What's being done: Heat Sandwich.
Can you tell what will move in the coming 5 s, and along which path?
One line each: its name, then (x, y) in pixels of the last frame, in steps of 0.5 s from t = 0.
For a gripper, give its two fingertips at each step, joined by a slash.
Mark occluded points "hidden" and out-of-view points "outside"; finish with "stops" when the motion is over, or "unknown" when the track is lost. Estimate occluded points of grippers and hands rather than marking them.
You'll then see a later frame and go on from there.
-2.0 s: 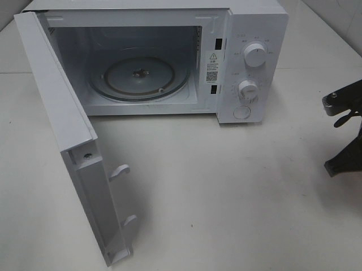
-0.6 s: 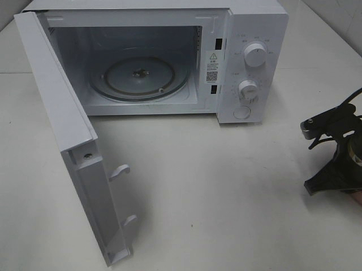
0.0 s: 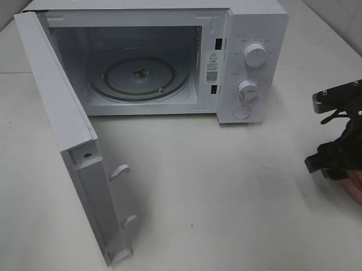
right gripper: (331, 178)/(309, 168) (342, 175)/(324, 165) outside outside outside outside outside outside outside outside outside

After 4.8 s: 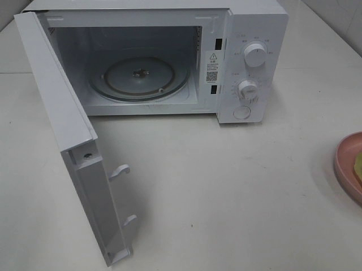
white microwave door: (71, 132) (71, 132) (71, 132) (71, 132) (71, 132) (71, 132) (109, 103) (127, 83) (130, 74) (130, 73) (130, 71)
left gripper: outside outside outside outside outside (17, 123)/(16, 88) (67, 110)/(65, 79) (113, 99)/(107, 71) (154, 86)/(144, 61) (188, 76)/(175, 53) (214, 75)/(200, 53)

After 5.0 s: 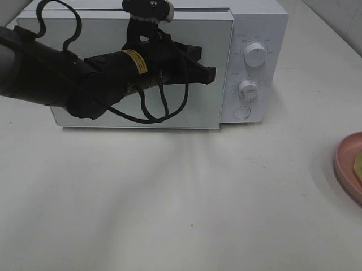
left gripper: (214, 75)/(200, 53) (230, 71)/(214, 51) (231, 71)/(215, 52) (220, 73)/(205, 55) (209, 74)/(195, 59) (183, 95)/(181, 85) (138, 138)/(149, 132) (86, 154)/(92, 146) (44, 151)/(51, 142) outside outside

